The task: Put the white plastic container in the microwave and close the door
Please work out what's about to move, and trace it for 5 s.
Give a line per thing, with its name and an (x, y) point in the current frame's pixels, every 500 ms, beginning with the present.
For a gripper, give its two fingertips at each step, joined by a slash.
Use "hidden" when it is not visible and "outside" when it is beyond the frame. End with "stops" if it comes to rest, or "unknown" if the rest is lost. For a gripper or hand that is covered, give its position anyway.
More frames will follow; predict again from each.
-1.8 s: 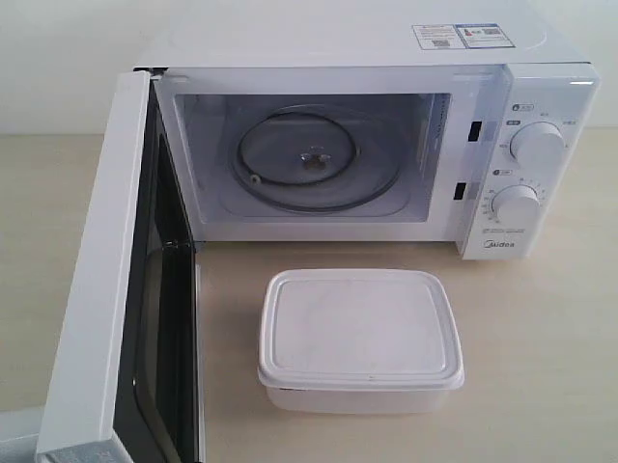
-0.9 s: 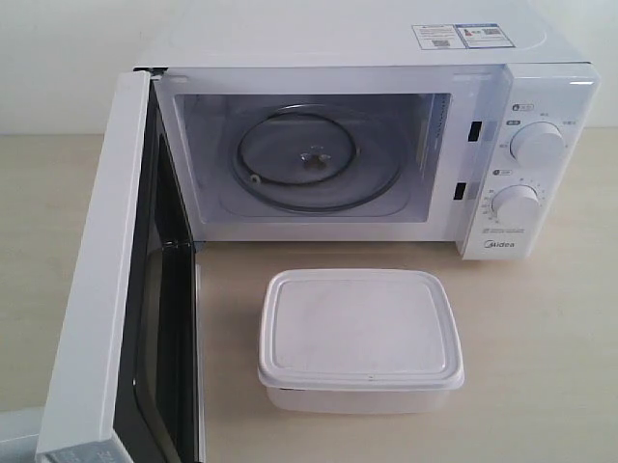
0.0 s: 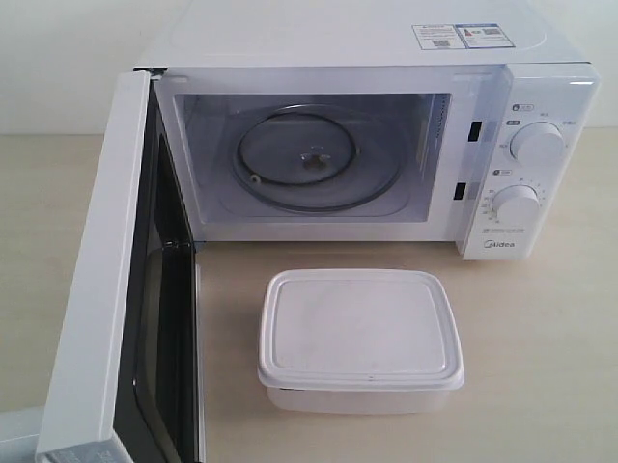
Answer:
white plastic container: (360, 340) (360, 340) (360, 340) (360, 340) (360, 340) (360, 340) (360, 340) (352, 320) (350, 302) stops
robot's right gripper: outside outside (610, 297)/(610, 297) (507, 355)/(513, 358) (454, 364)/(468, 376) (427, 386)/(441, 403) (423, 375)/(447, 405) (413, 340)/(436, 369) (425, 241)/(448, 266) (404, 323)/(431, 351) (366, 319)/(395, 346)

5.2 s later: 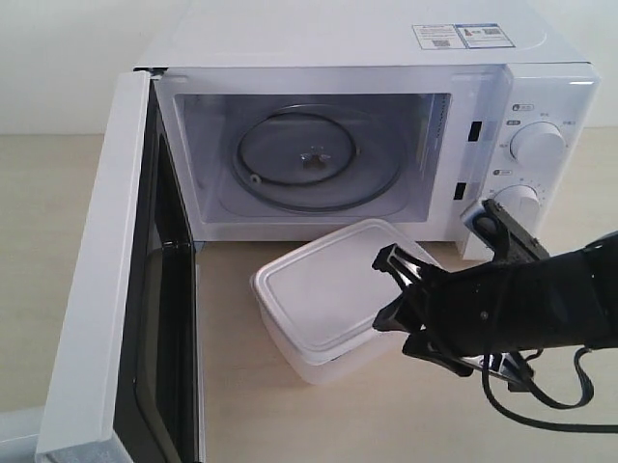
white plastic container: (350, 299) (342, 295) (311, 307) (313, 282) (340, 268) (384, 200) (422, 178) (420, 213) (414, 218) (385, 235) (358, 222)
robot's right gripper: (375, 318)/(405, 345) (359, 304)/(387, 332) (366, 296)/(376, 303) (374, 269)/(382, 275) (412, 276)/(420, 282) (449, 210)/(456, 217) (532, 192)/(538, 201) (503, 231)/(509, 241) (466, 255)/(470, 266) (430, 282)/(433, 292) (390, 238)/(392, 248)

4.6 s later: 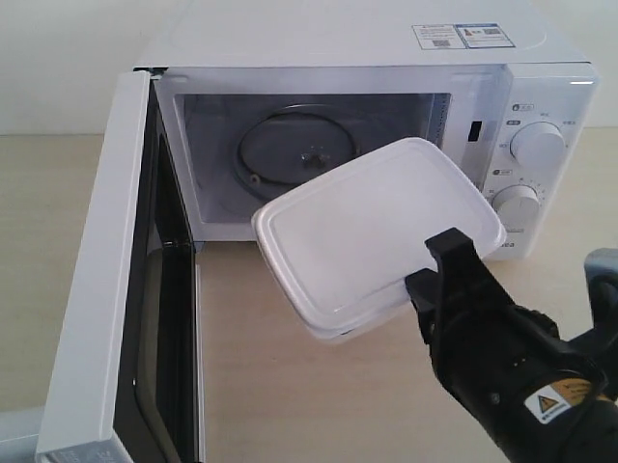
white plastic container: (378, 239) (353, 218) (328, 197) (303, 176) (311, 158) (307, 156) (313, 152) (317, 150) (315, 148) (313, 147) (319, 152)
robot's right gripper: (418, 278)/(421, 288) (383, 228)/(386, 238) (344, 218)/(346, 227) (327, 196)/(329, 205) (332, 183)/(334, 191) (327, 172)/(329, 180) (331, 169)/(333, 177) (340, 166)/(342, 175) (332, 157)/(334, 165) (328, 152)/(332, 163) (320, 142)/(331, 178)

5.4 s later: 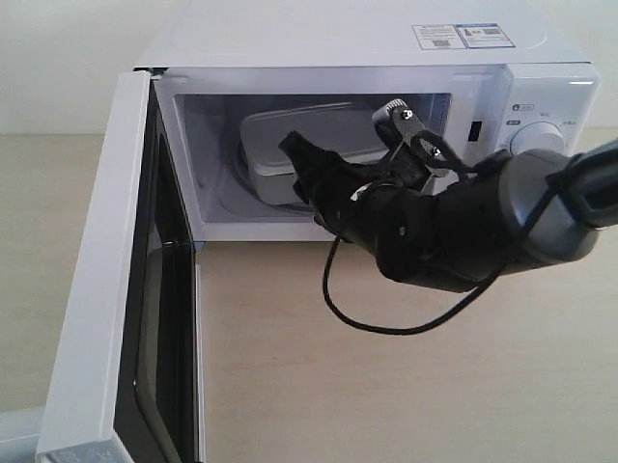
robot's right gripper: (302, 173)/(328, 200) (317, 212)/(317, 212) (286, 189)/(286, 188) (292, 170)/(292, 170) (283, 179)/(283, 179) (281, 203)/(281, 203) (319, 290)/(319, 290) (411, 300)/(411, 300) (480, 121)/(480, 121) outside outside

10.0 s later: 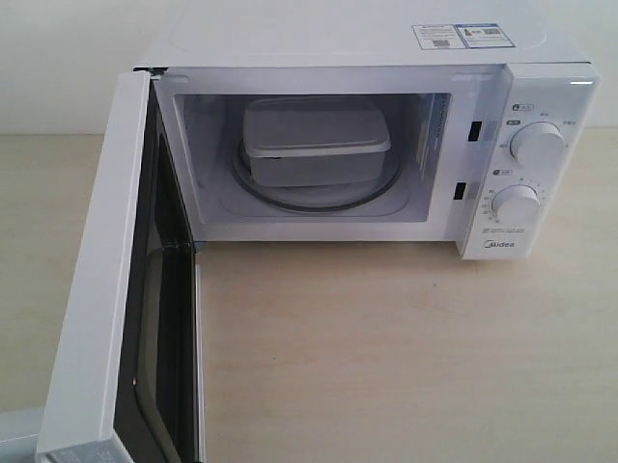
white microwave door: (127, 289) (127, 289) (127, 289) (128, 289) (138, 290) (197, 286) (292, 253) (330, 213) (332, 180) stops
robot's left gripper: outside outside outside (46, 285)/(48, 288) (75, 273)/(76, 276) (164, 289)/(166, 292) (270, 216)/(273, 219) (289, 174)/(292, 176) (297, 204)/(299, 207) (275, 145)/(278, 148) (274, 142)/(277, 145)

